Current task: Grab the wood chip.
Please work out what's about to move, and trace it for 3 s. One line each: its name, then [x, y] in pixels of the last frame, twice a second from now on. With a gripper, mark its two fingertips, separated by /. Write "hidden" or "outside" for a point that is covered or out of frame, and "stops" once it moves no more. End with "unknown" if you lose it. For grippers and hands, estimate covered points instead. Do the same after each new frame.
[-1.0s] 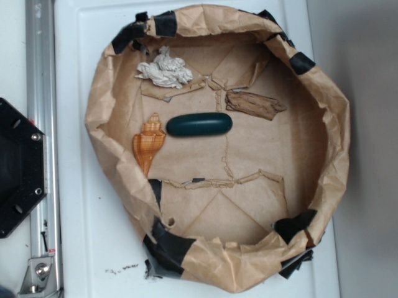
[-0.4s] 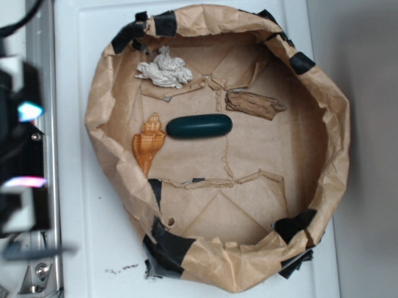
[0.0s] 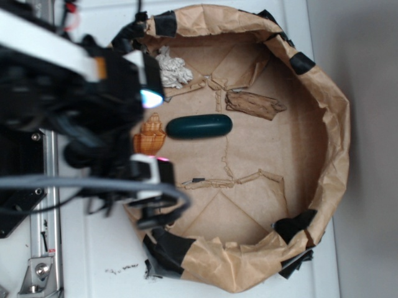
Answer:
brown wood chip: [254, 104] [254, 104] hidden hidden [252, 108] [246, 117] hidden
dark green oblong capsule: [199, 125] hidden [199, 125] [199, 125] [199, 129] [199, 135] [200, 133]
black robot gripper: [152, 99]/[157, 160] [221, 107]/[220, 155] [249, 87]/[246, 133] [253, 87]/[249, 125] [252, 98]/[247, 120] [252, 114]/[244, 138] [264, 137]/[256, 163]

